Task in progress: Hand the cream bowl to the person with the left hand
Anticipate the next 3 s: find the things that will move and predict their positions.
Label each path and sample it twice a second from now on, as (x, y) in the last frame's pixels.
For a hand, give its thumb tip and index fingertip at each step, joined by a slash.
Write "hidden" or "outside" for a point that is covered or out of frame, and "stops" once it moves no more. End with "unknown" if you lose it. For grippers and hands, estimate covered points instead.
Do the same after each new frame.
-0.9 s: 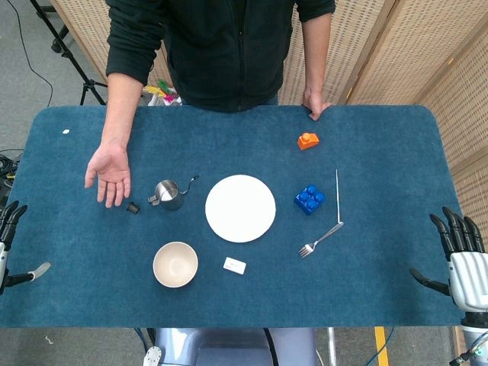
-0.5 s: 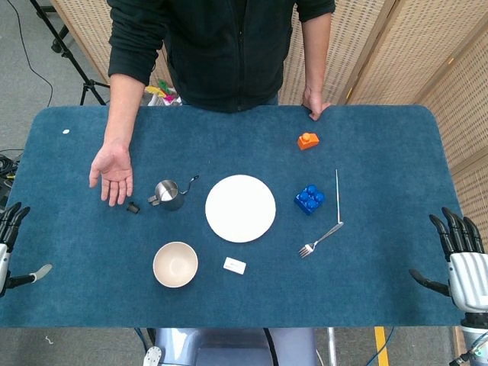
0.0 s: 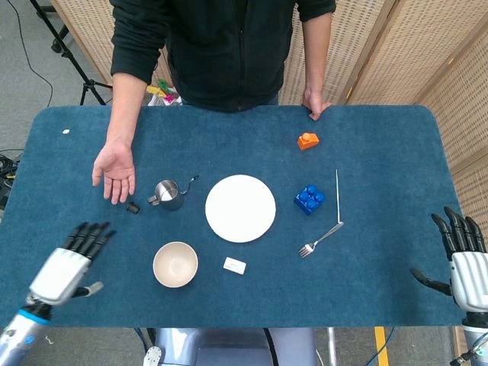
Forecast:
cream bowl: (175, 265) (175, 265) (172, 262) (144, 238) (104, 201) (97, 185) (101, 183)
left robot hand: (102, 284)/(115, 232) (139, 284)/(152, 252) (157, 280)/(169, 259) (128, 256)/(138, 233) (87, 221)/(95, 197) (81, 210)/(87, 173) (82, 212)/(88, 156)

